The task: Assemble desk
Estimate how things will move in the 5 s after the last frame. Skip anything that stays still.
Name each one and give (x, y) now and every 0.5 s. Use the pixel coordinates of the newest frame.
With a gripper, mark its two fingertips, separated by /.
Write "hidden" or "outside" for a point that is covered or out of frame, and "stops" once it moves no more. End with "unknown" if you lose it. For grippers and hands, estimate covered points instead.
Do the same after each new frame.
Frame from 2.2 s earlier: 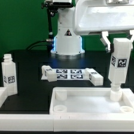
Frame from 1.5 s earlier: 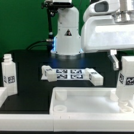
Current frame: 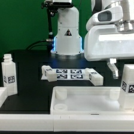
gripper: (122, 77)/outside (115, 74)/outside (120, 78)/outside (126, 77)/outside (125, 75)/outside (127, 77)/outside (122, 75)/outside (116, 76)/outside (120, 78)/outside (125, 78)/outside (125, 77)/outside

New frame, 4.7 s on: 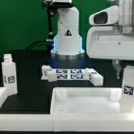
gripper: (124, 77)/outside (126, 76)/(133, 80) (131, 76)/(133, 80) (123, 76)/outside (118, 78)/outside (124, 78)/outside (129, 77)/outside (132, 78)/outside (123, 78)/outside (117, 78)/outside (125, 78)/outside

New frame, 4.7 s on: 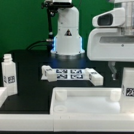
white desk leg: (129, 91) (129, 91) (128, 91) (128, 91) (124, 91) (123, 91) stops
white desk top: (94, 104) (94, 104) (93, 102) (90, 97) (89, 100) (89, 102) stops
gripper: (119, 78)/outside (126, 78)/outside (129, 78)/outside outside (133, 78)/(133, 83) outside outside (131, 60)/outside (125, 65)/outside (116, 66)/outside (104, 70)/(126, 69)

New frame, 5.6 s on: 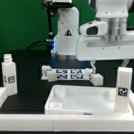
white desk leg: (94, 77) (94, 77) (94, 77) (94, 77) (94, 77) (94, 77) (95, 77) (99, 67) (99, 61) (89, 54) (73, 59)
gripper: (98, 72)/(119, 71) (94, 70)/(114, 70) (87, 69)/(106, 70) (91, 74)/(110, 73) (90, 74)/(109, 74) (88, 76)/(105, 78) (90, 77)/(101, 78) (96, 66)/(104, 66) (98, 61)/(107, 61) (84, 50)/(95, 48) (70, 50)/(82, 49)

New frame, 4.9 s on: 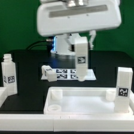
white desk leg: (123, 91) (123, 91) (123, 91) (123, 91) (123, 91) (123, 91) (121, 90) (120, 89) stops
white desk leg: (81, 59) (58, 60) (61, 63) (62, 69) (52, 78) (53, 82) (54, 87) (53, 88) (53, 88) (54, 88) (54, 88)
white desk top: (88, 104) (88, 104) (88, 104) (88, 104) (88, 104) (88, 104) (86, 103) stops
gripper: (77, 51)/(88, 50) (44, 45)/(56, 47) (52, 53)/(66, 52) (57, 55)/(70, 54) (44, 67)/(57, 67) (47, 72)/(59, 71) (47, 76)/(59, 77) (46, 78)/(59, 79) (42, 77)/(70, 76) (40, 78)/(67, 74) (38, 78)/(62, 75)

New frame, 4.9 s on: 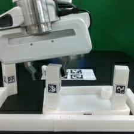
white desk leg: (120, 89) (124, 90) (127, 90) (128, 90) stops
white desk leg: (54, 88) (57, 89) (60, 89) stops
white desk top: (85, 102) (89, 103) (92, 103) stops
gripper: (37, 78)/(62, 75) (44, 77)/(56, 77) (54, 77)/(57, 80) (55, 77)/(62, 82) (47, 79)/(69, 81) (46, 76)/(75, 74) (54, 76)/(66, 76) (56, 75)/(59, 78) (54, 76)/(67, 79) (51, 77)/(76, 79) (49, 77)/(72, 77)

